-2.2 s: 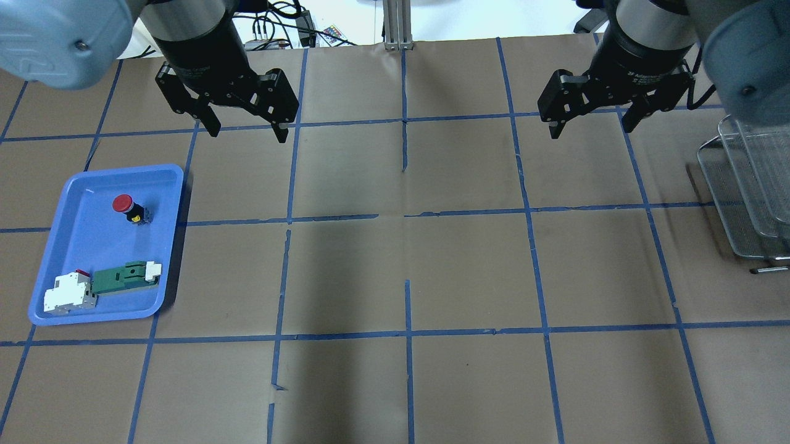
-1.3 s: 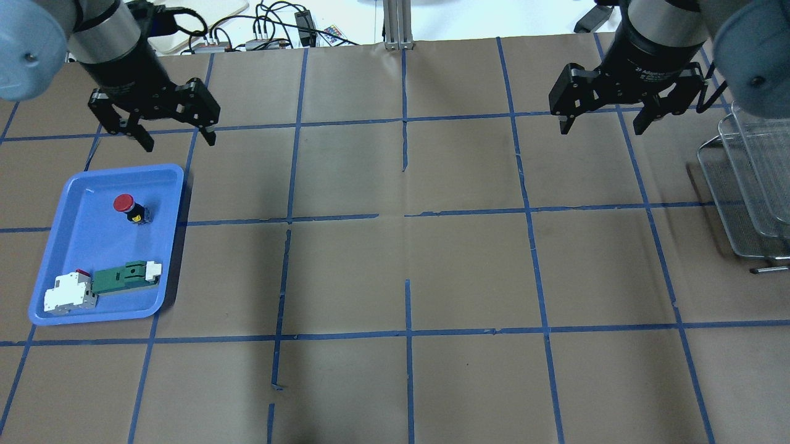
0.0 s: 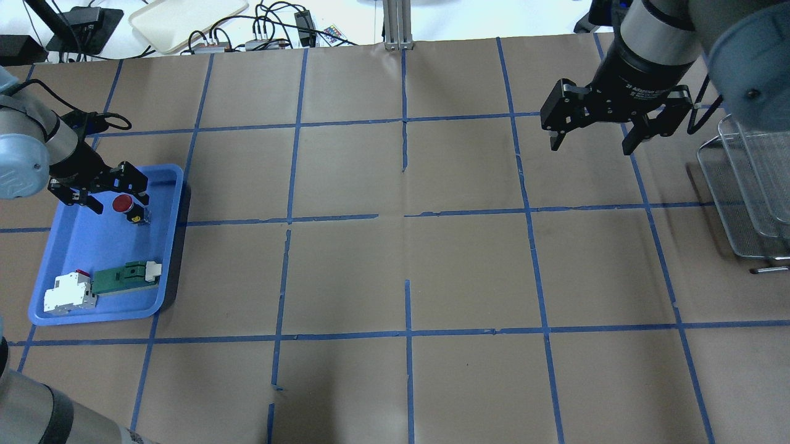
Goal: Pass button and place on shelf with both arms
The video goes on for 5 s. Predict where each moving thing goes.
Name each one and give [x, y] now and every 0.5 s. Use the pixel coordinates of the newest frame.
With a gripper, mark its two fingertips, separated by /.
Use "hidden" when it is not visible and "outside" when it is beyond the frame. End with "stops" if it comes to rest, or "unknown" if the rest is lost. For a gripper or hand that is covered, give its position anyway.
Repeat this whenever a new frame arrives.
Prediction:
red push button: [130, 208] [131, 208] [142, 204] [195, 185] [311, 155] [448, 122] [486, 106] [525, 91] [537, 86] stops
robot's left gripper: [103, 209]/[146, 201] [111, 211]/[144, 205] [120, 204]/[139, 201] [174, 189]/[190, 180] [299, 156]/[313, 135] [443, 130]/[451, 102] [511, 109]/[515, 77] [520, 96]/[523, 63] [524, 94]/[528, 61] stops
robot's right gripper: [556, 146]/[623, 150] [557, 145]/[623, 149] [557, 143]/[623, 147] [561, 133]/[628, 135] [577, 127]/[637, 111] [594, 117]/[637, 85] [592, 130]/[608, 82] [605, 155]/[602, 88] [594, 128]/[597, 52] [583, 118]/[591, 46] [567, 140]/[574, 71]

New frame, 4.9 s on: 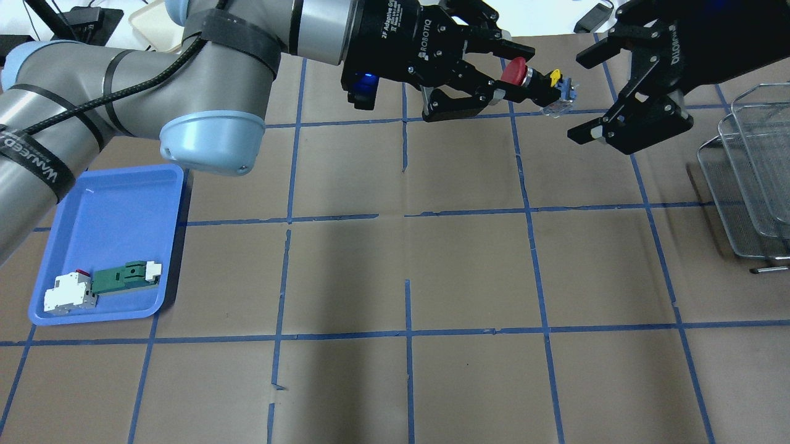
red push button: [539, 85] [539, 87] [539, 88] [539, 88] [540, 87] [547, 88] [617, 99] [738, 117] [780, 135] [785, 147] [784, 149]
robot's left gripper: [527, 94]/[531, 60] [528, 96]/[531, 61] [528, 96]/[531, 62] [528, 96]/[532, 61] [529, 95]/[533, 60] [516, 108]/[525, 29] [484, 81]/outside [416, 97]/[441, 28] [324, 128]/[374, 92] [257, 142]/[316, 132] [243, 144]/[303, 140]
robot's right gripper: [571, 135]/[579, 65] [560, 145]/[566, 77] [553, 144]/[559, 78] [543, 138]/[548, 83] [540, 116]/[542, 91] [541, 113]/[544, 88] [617, 114]/[619, 94] [757, 127]/[759, 109] outside outside outside

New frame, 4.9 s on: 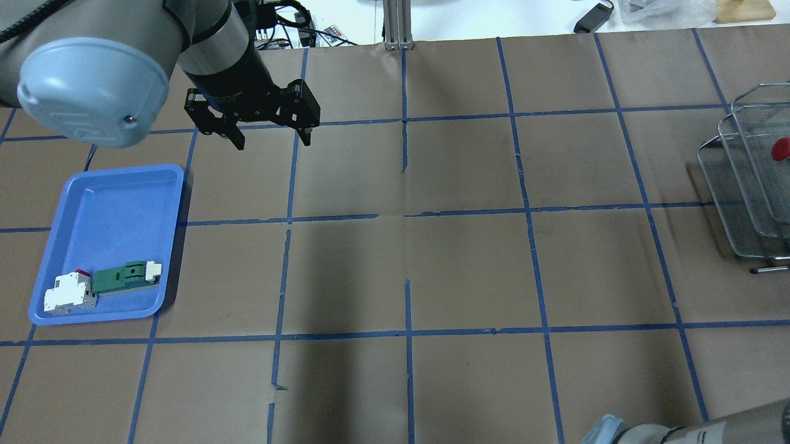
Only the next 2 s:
robot's left gripper: [246, 145]/[305, 140] [237, 144]/[298, 142] [232, 144]/[293, 144] stops
robot's right gripper: outside [754, 144]/[767, 95] [616, 103]/[648, 53] [529, 83]/[585, 58] [535, 110]/[599, 106]

